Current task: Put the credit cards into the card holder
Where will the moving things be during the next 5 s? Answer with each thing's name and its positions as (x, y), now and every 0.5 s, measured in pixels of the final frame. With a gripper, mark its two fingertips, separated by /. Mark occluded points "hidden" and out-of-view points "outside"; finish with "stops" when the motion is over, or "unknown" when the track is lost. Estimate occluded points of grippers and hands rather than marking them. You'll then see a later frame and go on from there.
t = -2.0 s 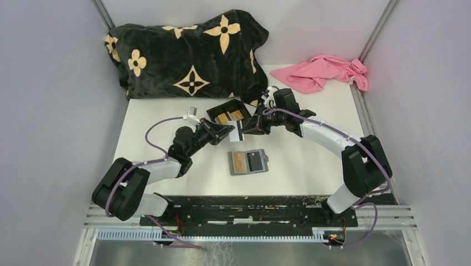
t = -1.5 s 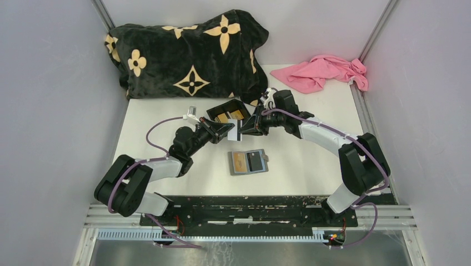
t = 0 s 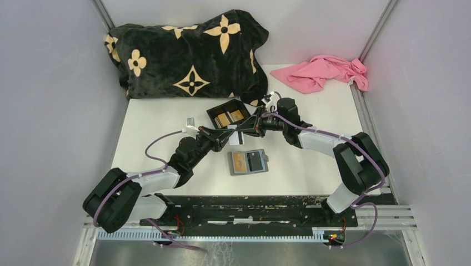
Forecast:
white card with black stripe: (236, 135) (236, 137) (236, 137) (235, 136) (235, 136) (237, 137) (247, 144) (259, 154) (264, 155) stops
robot's left gripper: (234, 130)/(234, 130) (234, 132)/(234, 132) (233, 131)/(233, 131) (234, 131)/(234, 131) (234, 131)/(234, 131) (234, 134)/(234, 131) (232, 140)/(235, 134) (241, 150)/(245, 147) (243, 161)/(246, 160) stops
robot's right gripper: (237, 129)/(237, 130) (238, 131)/(239, 132) (240, 134)/(240, 135) (240, 135)/(241, 135) (239, 136)/(239, 136) (238, 137)/(238, 137) (249, 140)/(249, 140) (260, 156)/(260, 156) (265, 154)/(265, 154) stops

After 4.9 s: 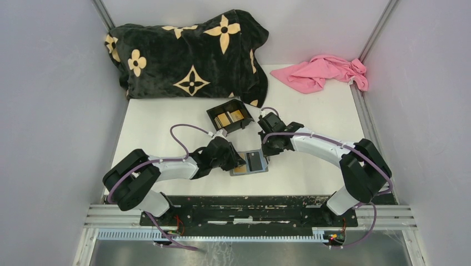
white card with black stripe: (266, 156) (266, 154) (266, 155) (264, 155) (257, 154) (250, 154) (248, 155) (248, 157) (249, 158) stops
robot's left gripper: (242, 163)/(245, 162) (241, 164)/(243, 163) (237, 166)/(239, 165) (233, 168)/(234, 168) (232, 169)/(234, 168) (233, 169)/(234, 168) (228, 170)/(229, 170) stops
robot's right gripper: (265, 155)/(265, 155) (266, 155)/(266, 155) (264, 156)/(264, 156) (264, 156)/(264, 156) (262, 152)/(262, 152) (251, 152)/(251, 152) (249, 154)/(249, 154) (251, 156)/(251, 156) (250, 156)/(250, 156) stops

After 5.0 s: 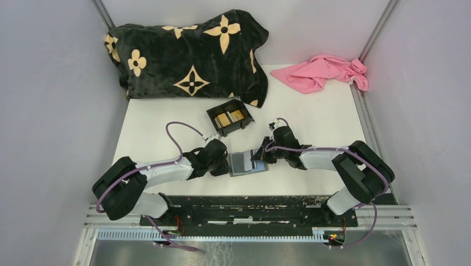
grey card holder: (248, 162) (249, 160) (250, 161) (251, 162) (252, 162) (255, 163) stops
robot's left gripper: (230, 170)/(230, 170) (231, 170)/(231, 170) (231, 170)/(232, 170) (232, 169)/(233, 169) (233, 169)/(233, 169) (235, 168)/(236, 168) stops
robot's right gripper: (252, 159)/(252, 159) (250, 159)/(250, 159) (250, 162)/(250, 162) (249, 162)/(249, 162) (245, 162)/(248, 162) (247, 163)/(254, 163) (246, 165)/(254, 164) stops

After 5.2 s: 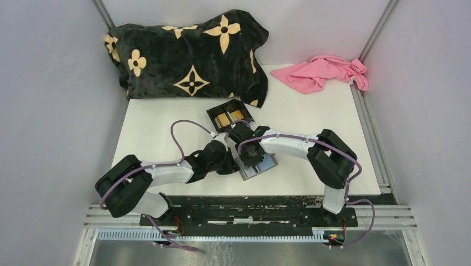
robot's left gripper: (239, 168)/(239, 168) (237, 169)/(237, 169) (237, 170)/(237, 170) (236, 170)/(236, 170) (237, 169)/(237, 169) (239, 169)/(239, 169) (226, 165)/(228, 165) (206, 142)/(224, 137) (198, 138)/(215, 130) (202, 131)/(216, 123) (209, 127)/(215, 124)
robot's right gripper: (247, 168)/(253, 166) (248, 164)/(255, 161) (255, 160)/(255, 160) (257, 161)/(257, 161) (256, 162)/(256, 162) (255, 165)/(255, 165) (255, 154)/(258, 153) (241, 109)/(248, 106) (232, 90)/(245, 88) (233, 105)/(241, 103) (232, 114)/(240, 112)

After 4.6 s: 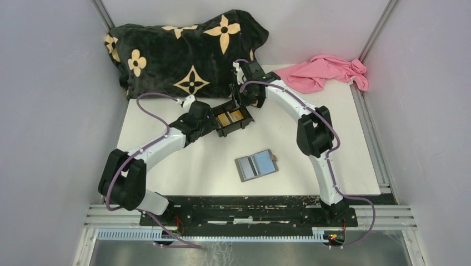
gold card with black stripe: (223, 119) (225, 119) (226, 119) (227, 119) (227, 119) (227, 119) (228, 119) (229, 119) (231, 118) (233, 117) (235, 115)
robot's left gripper: (203, 130)/(215, 123) (211, 126)/(215, 123) (216, 123)/(217, 123) stops
robot's right gripper: (233, 109)/(241, 107) (232, 115)/(240, 113) (230, 117)/(238, 116) (230, 117)/(238, 116) (233, 118)/(237, 118) (233, 119)/(236, 118) (234, 118)/(237, 118) (236, 117)/(239, 117) (238, 117)/(240, 116) (241, 115)/(241, 115) (241, 112)/(241, 112)

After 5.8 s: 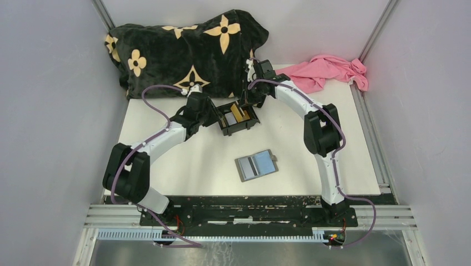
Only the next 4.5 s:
gold card with black stripe: (238, 112) (238, 108) (238, 105) (236, 108) (234, 111) (233, 113) (236, 124) (241, 140) (248, 152) (253, 160)
robot's left gripper: (217, 117)/(222, 115) (219, 112)/(225, 109) (224, 114)/(229, 111) (226, 115)/(231, 111) (228, 113)/(231, 109) (230, 112)/(231, 111) (231, 115)/(231, 115) (238, 137)/(238, 137) (243, 155)/(243, 155) (251, 157)/(251, 157)
robot's right gripper: (240, 105)/(240, 105) (243, 98)/(243, 98) (243, 100)/(243, 100) (241, 105)/(241, 105) (239, 106)/(239, 106) (239, 108)/(239, 108) (240, 111)/(243, 114) (257, 117)/(263, 119) (282, 140)/(282, 140) (304, 128)/(305, 128)

